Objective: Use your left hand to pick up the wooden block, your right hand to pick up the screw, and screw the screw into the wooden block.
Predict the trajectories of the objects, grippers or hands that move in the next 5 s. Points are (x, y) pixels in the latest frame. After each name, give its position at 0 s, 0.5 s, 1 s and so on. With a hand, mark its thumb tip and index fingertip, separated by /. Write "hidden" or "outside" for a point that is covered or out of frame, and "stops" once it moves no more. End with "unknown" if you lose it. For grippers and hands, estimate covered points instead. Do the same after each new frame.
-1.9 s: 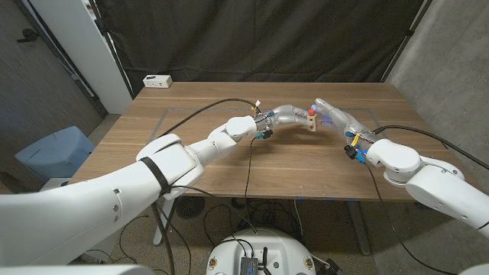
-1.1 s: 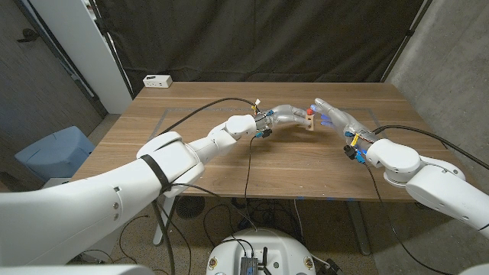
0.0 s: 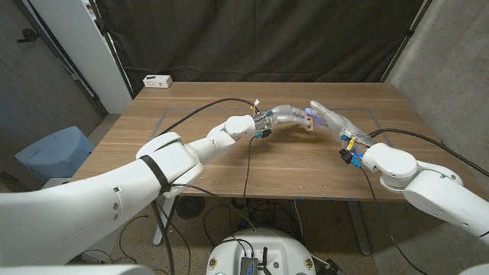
right robot hand: (311, 102)/(306, 110) (315, 99)/(309, 107) (320, 96)/(315, 104) (320, 97)/(315, 106) (319, 98)/(313, 107) (316, 99)/(311, 107) (315, 99)/(309, 107) (315, 100)/(310, 107) (315, 101)/(310, 108) stops

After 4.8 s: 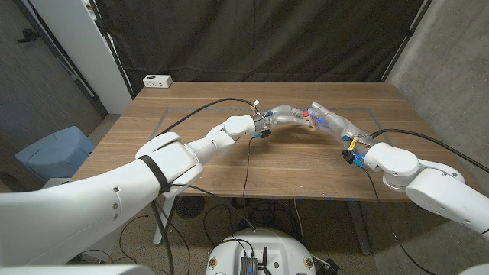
wooden block with holes: (309, 122) (309, 122) (309, 122) (309, 121) (308, 119) (308, 119) (307, 119) (306, 119) (306, 119) (303, 118) (300, 119)
left robot hand: (307, 123)/(306, 116) (307, 123)/(306, 116) (306, 122)/(306, 115) (306, 122)/(306, 115) (304, 120)/(305, 113) (304, 119)/(304, 113) (304, 120)/(304, 113) (303, 120)/(303, 114) (303, 121)/(303, 114) (300, 120)/(300, 113) (297, 120)/(298, 114)

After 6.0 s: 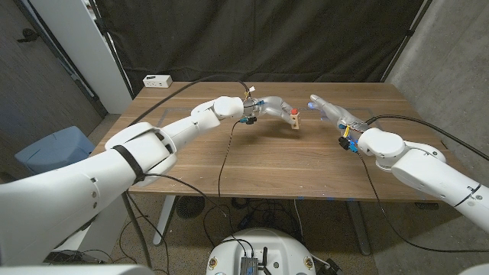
right robot hand: (312, 96)/(309, 105) (309, 96)/(305, 105) (306, 96)/(301, 105) (304, 97)/(299, 106) (302, 97)/(297, 108) (302, 98)/(296, 109) (301, 99)/(296, 109) (301, 99)/(296, 109) (301, 100)/(296, 111) stops

